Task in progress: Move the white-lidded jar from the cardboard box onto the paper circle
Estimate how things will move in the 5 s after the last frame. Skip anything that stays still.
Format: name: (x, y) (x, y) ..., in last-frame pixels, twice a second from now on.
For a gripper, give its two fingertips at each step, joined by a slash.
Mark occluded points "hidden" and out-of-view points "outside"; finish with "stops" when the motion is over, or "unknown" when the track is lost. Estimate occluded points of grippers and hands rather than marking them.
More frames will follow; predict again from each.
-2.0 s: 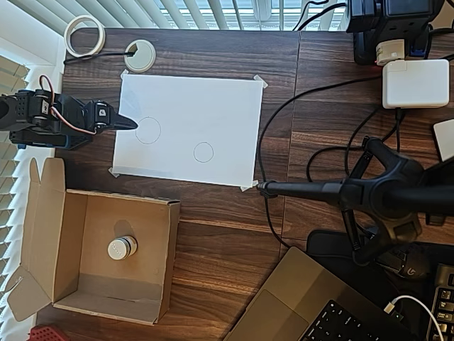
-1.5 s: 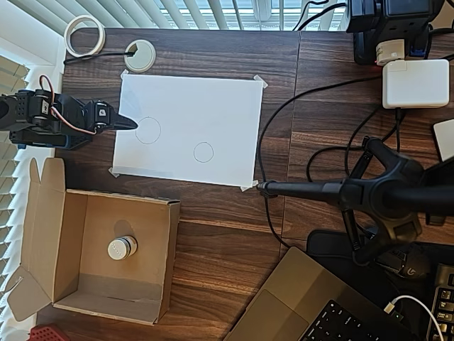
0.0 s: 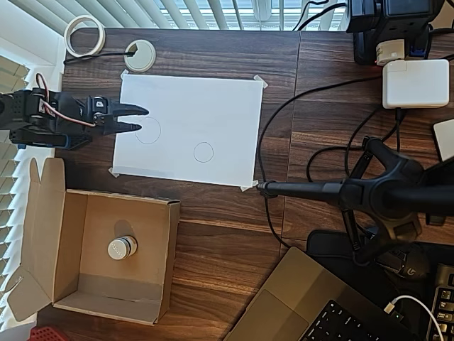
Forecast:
small white-lidded jar: (122, 248) (122, 248) (122, 248) (122, 248) (122, 248) (122, 248) (122, 248) (122, 248) (123, 248) (125, 250) (119, 259)
gripper: (143, 128)/(149, 116) (137, 156)/(145, 133) (117, 242)/(146, 217) (121, 277)/(151, 257) (116, 273)/(143, 250) (114, 276)/(142, 253) (118, 270)/(144, 247) (121, 262)/(143, 240) (123, 259)/(140, 242) (125, 259)/(138, 245) (117, 270)/(132, 255)

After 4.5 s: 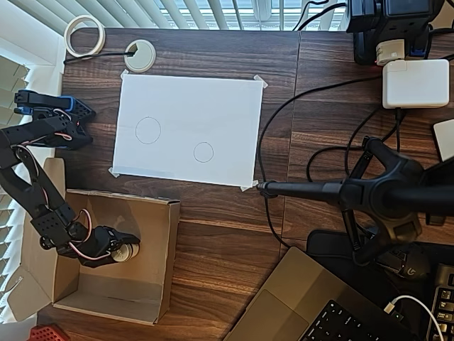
small white-lidded jar: (125, 250) (119, 259) (136, 228) (158, 184) (174, 138) (181, 145) (194, 149) (199, 150) stops
gripper: (125, 259)/(138, 245) (117, 270)/(132, 255) (118, 275)/(135, 258) (172, 192)/(180, 170) (182, 149)/(184, 130) (190, 157)/(190, 139) (201, 160)/(202, 142) (206, 161)/(207, 143) (207, 162)/(208, 144) (208, 163)/(208, 145) (210, 164)/(212, 135)

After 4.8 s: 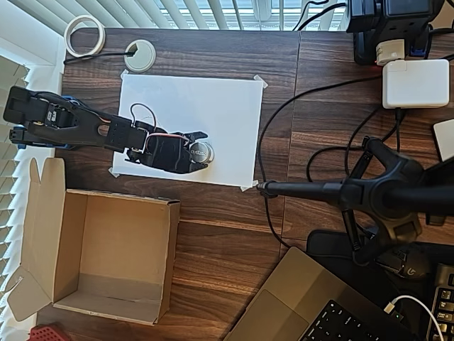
gripper: (208, 164)/(209, 140) (215, 159)/(218, 129) (192, 148)/(200, 114) (136, 119)/(134, 97) (143, 116)/(143, 116) (133, 128)/(133, 128) stops

